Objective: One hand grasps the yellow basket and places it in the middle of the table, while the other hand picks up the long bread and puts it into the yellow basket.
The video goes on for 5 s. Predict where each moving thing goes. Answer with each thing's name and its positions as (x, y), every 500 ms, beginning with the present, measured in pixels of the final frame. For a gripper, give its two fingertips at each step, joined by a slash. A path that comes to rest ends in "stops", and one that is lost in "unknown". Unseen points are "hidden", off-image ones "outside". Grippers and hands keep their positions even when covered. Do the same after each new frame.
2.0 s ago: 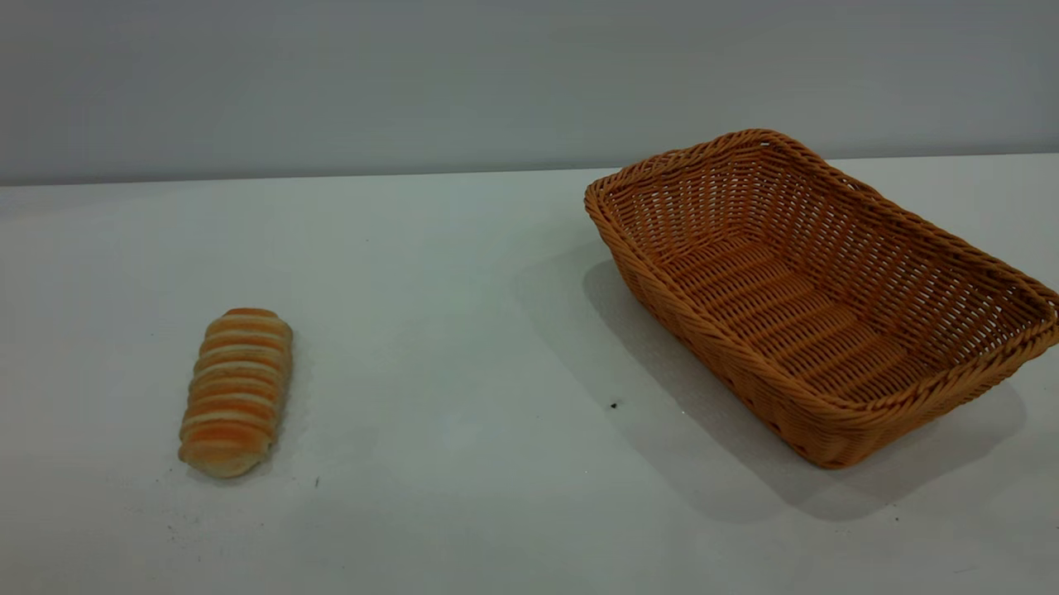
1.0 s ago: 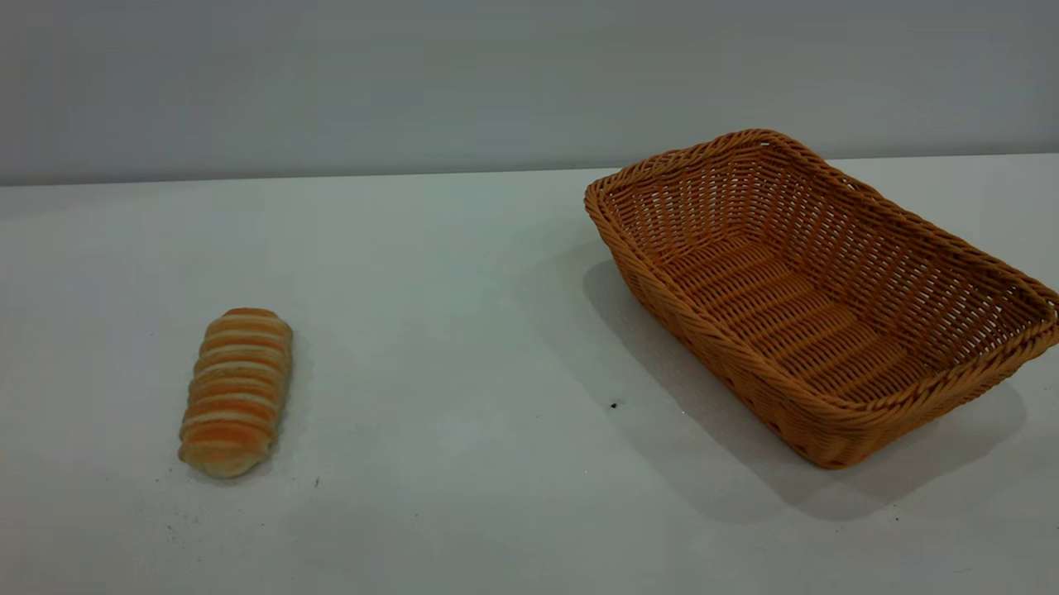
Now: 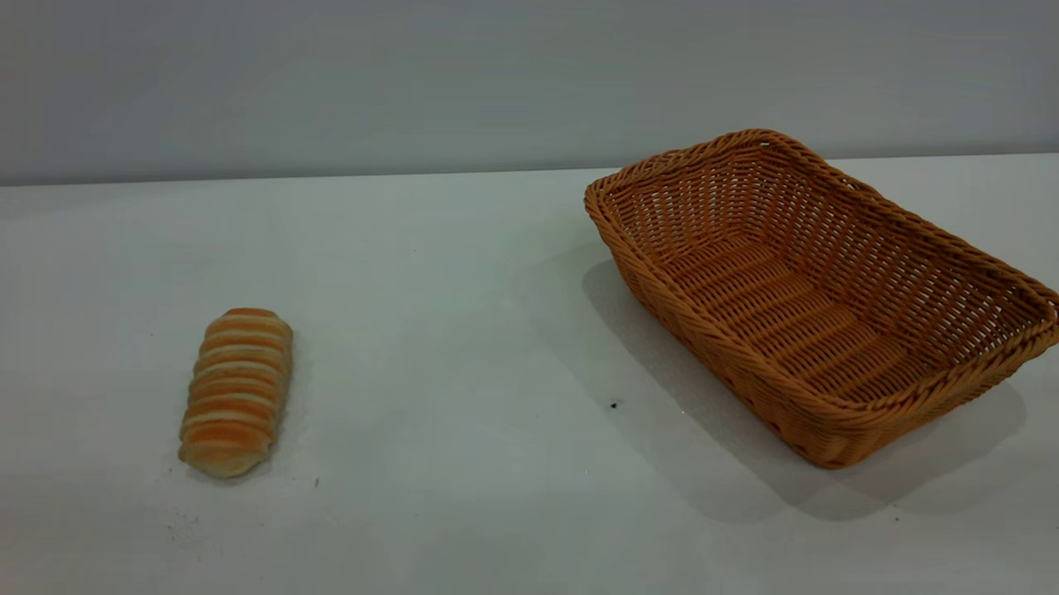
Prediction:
woven wicker basket: (822, 297) (822, 297) (822, 297) (822, 297) (822, 297) (773, 308) (695, 330) (584, 375) (555, 394) stops
robot's left gripper: outside outside outside outside outside outside outside outside outside outside/(3, 244) (89, 319)/(164, 316)
robot's right gripper: outside outside outside (1000, 302)/outside (948, 346)/(1025, 392) (964, 350)/(977, 357) (923, 294)/(937, 299) (761, 303)/(773, 308) (740, 329)/(803, 344) (747, 207)/(823, 211) (778, 84)/(849, 90)

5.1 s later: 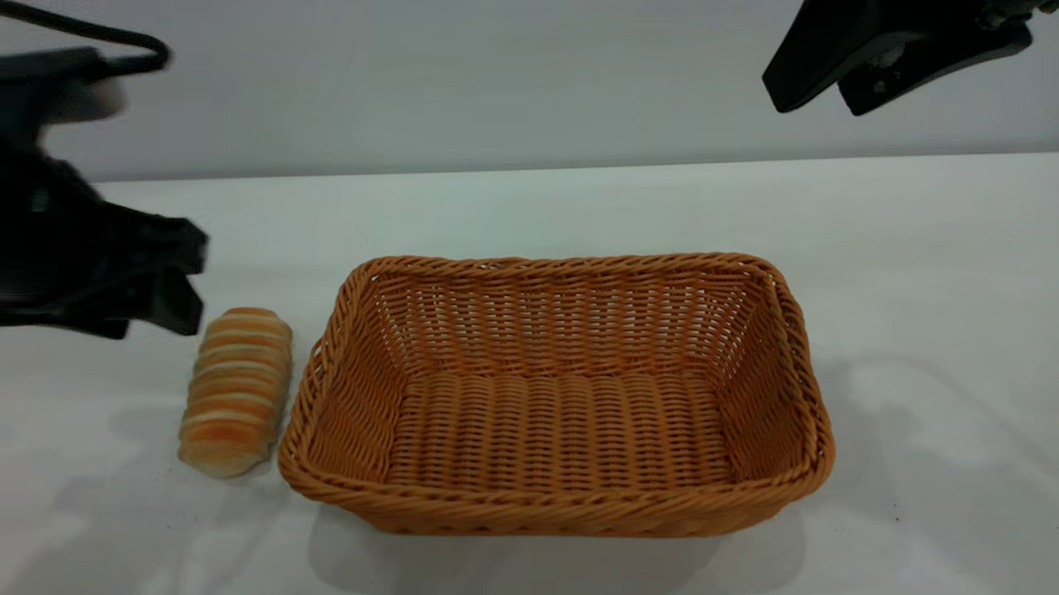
long ridged bread: (237, 392) (237, 392) (224, 396) (204, 284) (185, 94) (329, 186) (473, 279) (539, 370) stops
robot's left gripper: (122, 320)/(194, 317) (213, 342)/(275, 341) (206, 392)/(264, 393) (210, 386)/(217, 386) (184, 92)/(193, 92) (407, 147)/(414, 148) (500, 286)/(508, 289) (464, 252)/(538, 280) (199, 41)/(265, 61) outside outside
robot's right gripper: (783, 89)/(852, 94) outside outside outside outside outside outside outside outside outside outside

